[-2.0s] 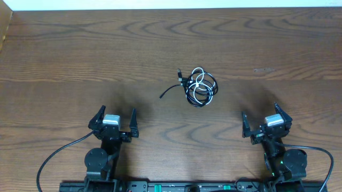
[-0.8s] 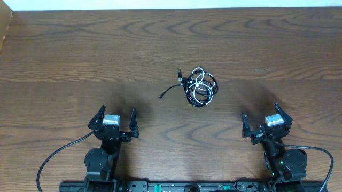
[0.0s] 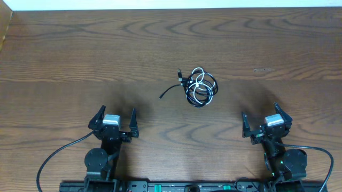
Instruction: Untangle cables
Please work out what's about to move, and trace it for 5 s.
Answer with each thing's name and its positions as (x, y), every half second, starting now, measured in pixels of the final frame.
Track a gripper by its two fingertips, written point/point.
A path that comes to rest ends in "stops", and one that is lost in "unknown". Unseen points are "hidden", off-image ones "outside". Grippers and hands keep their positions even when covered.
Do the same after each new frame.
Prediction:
black cable with slim plug: (196, 89) (196, 89) (196, 89) (196, 89) (196, 89) (196, 89) (196, 89) (196, 89) (197, 88) (202, 87) (204, 86)
white cable: (199, 86) (199, 86) (199, 86) (199, 86) (199, 86) (199, 86) (199, 86) (199, 86) (200, 86) (205, 85) (207, 84)
robot's left gripper: (106, 107)/(134, 110) (106, 107)/(134, 110) (106, 107)/(134, 110) (106, 111)/(134, 112) (104, 110)/(133, 110) (107, 111)/(135, 109) (128, 75)/(153, 72) (168, 81)/(189, 83) (185, 92)/(203, 96) (191, 95)/(205, 99) (189, 88)/(205, 92)
robot's right gripper: (242, 112)/(272, 104) (242, 112)/(272, 104) (243, 111)/(272, 104) (245, 115)/(274, 111) (244, 110)/(272, 108) (240, 103)/(268, 100) stops

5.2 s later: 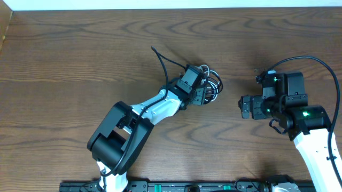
black cable with slim plug: (205, 86) (206, 94) (208, 97) (211, 97) (214, 97) (214, 98) (214, 98) (210, 97) (205, 96) (203, 97) (206, 97)
black USB cable: (206, 86) (207, 97) (207, 101) (208, 101) (209, 102) (208, 105) (207, 105) (203, 109) (199, 114) (196, 119) (199, 121)
white cable: (207, 84) (209, 95) (209, 102) (212, 101) (215, 100) (214, 102) (213, 102) (209, 106) (205, 111) (203, 115) (208, 115)
robot's left gripper: (189, 90)/(203, 93) (195, 91)/(196, 91) (205, 101)/(206, 101) (215, 101)/(216, 101) (189, 107)/(202, 110) (190, 104)/(203, 107) (188, 99)/(199, 100) (195, 101)/(196, 101) (175, 97)/(176, 97) (186, 99)/(187, 99) (198, 101)/(199, 101)
robot's right gripper: (239, 103)/(267, 100) (239, 102)/(267, 99) (227, 106)/(250, 103) (226, 97)/(235, 97) (228, 100)/(228, 100) (226, 101)/(226, 101) (226, 102)/(226, 102) (226, 103)/(226, 103) (247, 112)/(259, 114) (211, 102)/(221, 100) (205, 96)/(209, 94)

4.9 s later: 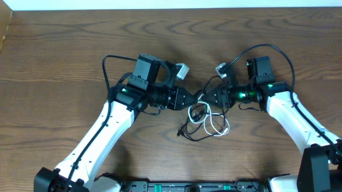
black cable with slim plug: (206, 101) (207, 97) (205, 101) (202, 101) (199, 102) (197, 103) (195, 104) (236, 98) (243, 65) (266, 72) (273, 87)
black USB cable: (199, 123) (199, 121) (197, 121) (195, 121) (192, 121) (191, 120) (191, 120) (180, 125) (183, 122) (190, 120) (191, 120)
white cable: (208, 117) (207, 118) (206, 122) (205, 122) (205, 122) (210, 122) (218, 121) stops
robot's left gripper: (196, 100)/(197, 100) (199, 103)/(200, 103) (202, 98)/(202, 99) (205, 97)/(205, 97) (196, 96)/(197, 96) (206, 94)/(206, 94) (156, 91)/(157, 91) (121, 98)/(125, 94) (142, 102)/(148, 98) (150, 105)/(157, 102) (150, 105)/(157, 103)
robot's right gripper: (203, 98)/(209, 94) (210, 93)/(212, 93) (208, 107)/(213, 106) (225, 111)/(234, 112) (198, 105)/(205, 102) (202, 93)/(203, 93) (247, 114)/(247, 114) (266, 107)/(266, 107) (260, 40)/(260, 40) (332, 13)/(332, 13) (319, 49)/(319, 49)

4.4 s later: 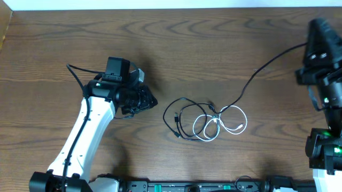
black cable with slim plug: (265, 69) (272, 84) (279, 98) (284, 100) (285, 99) (284, 105) (284, 106) (284, 106) (281, 99) (276, 80) (281, 56)
black USB cable: (190, 120) (191, 120) (192, 120) (192, 119) (192, 119) (192, 119) (192, 119) (192, 119) (192, 119) (197, 117) (217, 108)
robot's right gripper: (318, 18)/(318, 18) (311, 50)/(311, 50) (316, 66)/outside (261, 109)/(281, 125) (254, 116)/(267, 130) (245, 127)/(262, 146) (250, 122)/(269, 140) (245, 139)/(260, 159) (252, 135)/(254, 137) (250, 100)/(250, 100) (279, 35)/(279, 35)

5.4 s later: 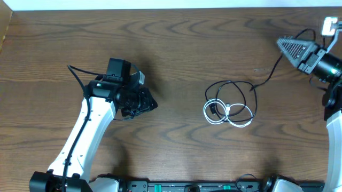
black cable with slim plug: (291, 51) (300, 54) (309, 56) (323, 70) (337, 80) (335, 85) (336, 104) (321, 101) (323, 106) (315, 108) (315, 108)
robot's right gripper: (276, 42)/(276, 42) (237, 85)/(237, 85) (252, 33)/(252, 33) (338, 69)/(338, 69) outside outside outside outside outside (322, 80)/outside (299, 106)/(320, 119)

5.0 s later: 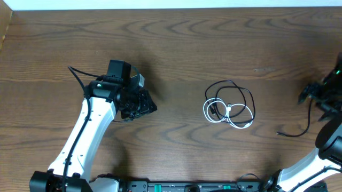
black cable with slim plug: (315, 108) (315, 108) (315, 108) (315, 108) (316, 110) (318, 109) (310, 93) (310, 93) (310, 93) (310, 91) (313, 85)
robot's right gripper: (299, 106)/(320, 119) (291, 118)/(310, 131) (295, 114)/(310, 126) (295, 115)/(311, 132) (307, 117)/(318, 133) (319, 120)/(319, 120) (307, 91)/(307, 91) (311, 81)/(312, 81) (267, 89)/(267, 89) (265, 91)/(265, 91) (306, 97)/(306, 97)

